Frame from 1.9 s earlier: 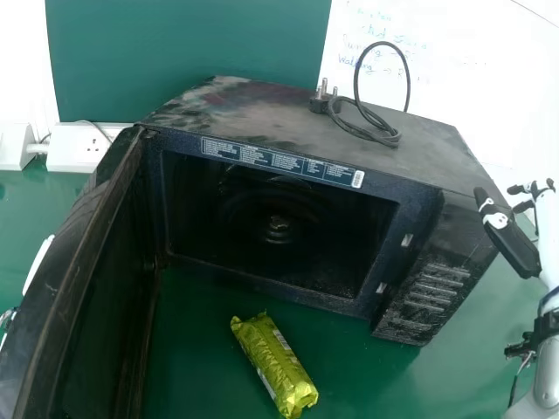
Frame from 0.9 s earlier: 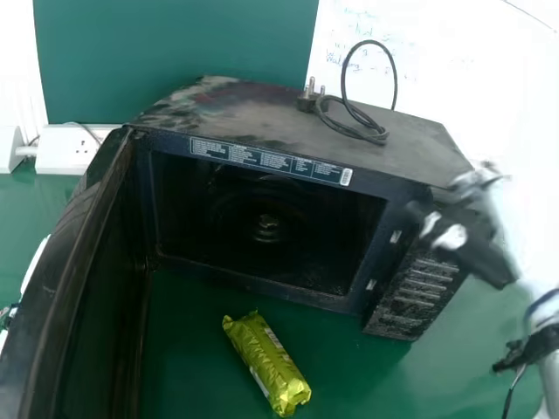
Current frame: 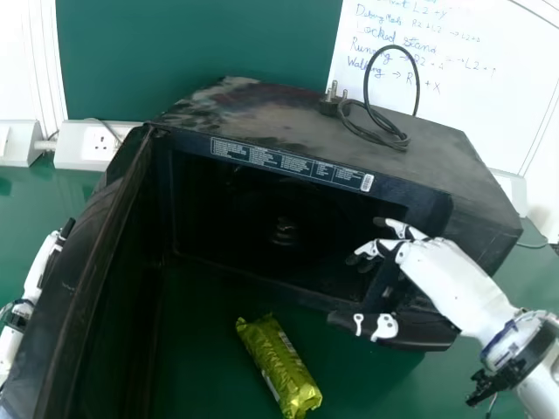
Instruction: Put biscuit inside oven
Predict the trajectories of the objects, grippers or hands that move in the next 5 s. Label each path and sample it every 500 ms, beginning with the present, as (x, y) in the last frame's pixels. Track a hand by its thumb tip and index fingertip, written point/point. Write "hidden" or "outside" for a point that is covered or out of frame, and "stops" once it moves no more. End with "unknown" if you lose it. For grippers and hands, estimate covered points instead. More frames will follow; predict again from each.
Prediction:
left robot hand: (59, 249)/(73, 219) (59, 250)/(76, 218) (70, 251)/(90, 215) (73, 248)/(94, 211) (74, 248)/(97, 211) (76, 246)/(100, 209) stops
right robot hand: (329, 318)/(347, 261) (314, 333)/(332, 278) (314, 313)/(341, 276) (299, 325)/(333, 293) (261, 339)/(298, 310) (258, 362)/(298, 328) (252, 368)/(294, 334) (247, 374)/(291, 339) (248, 371)/(289, 337) (259, 357)/(292, 332) (263, 354)/(294, 332)

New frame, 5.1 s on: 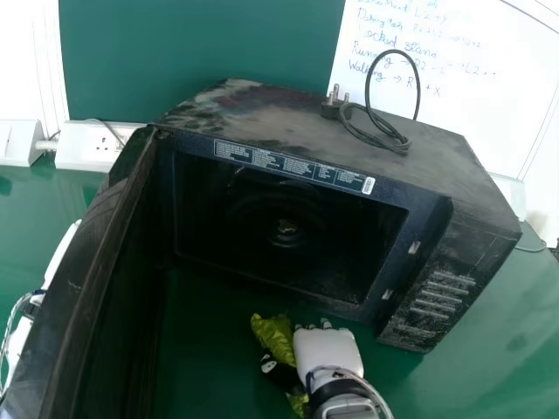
yellow-green biscuit packet: (286, 365) (293, 356) (293, 312) (289, 276) (282, 244) (272, 220) (288, 213) (283, 216) (273, 221) (264, 226) (264, 226)
right robot hand: (264, 354)/(294, 332) (268, 345)/(299, 323) (271, 298)/(305, 278) (268, 263)/(301, 244) (263, 233)/(293, 214) (254, 212)/(279, 191) (269, 206)/(293, 187) (267, 218)/(293, 196) (260, 236)/(290, 208) (254, 254)/(286, 220) (272, 287)/(302, 230)

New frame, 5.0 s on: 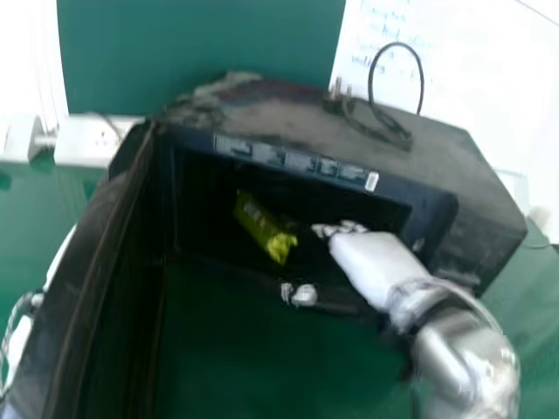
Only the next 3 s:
black microwave door: (96, 306) (96, 306) (164, 302) (232, 299) (288, 250) (290, 236) (290, 236)
left robot hand: (76, 247)/(99, 211) (78, 245)/(101, 209) (100, 240)/(133, 206) (123, 234)/(164, 203) (143, 258)/(155, 208) (160, 273)/(162, 223) (70, 259)/(76, 218)
right robot hand: (272, 287)/(302, 230) (318, 310)/(341, 245) (433, 238)/(448, 189) (548, 167)/(555, 134) outside outside outside

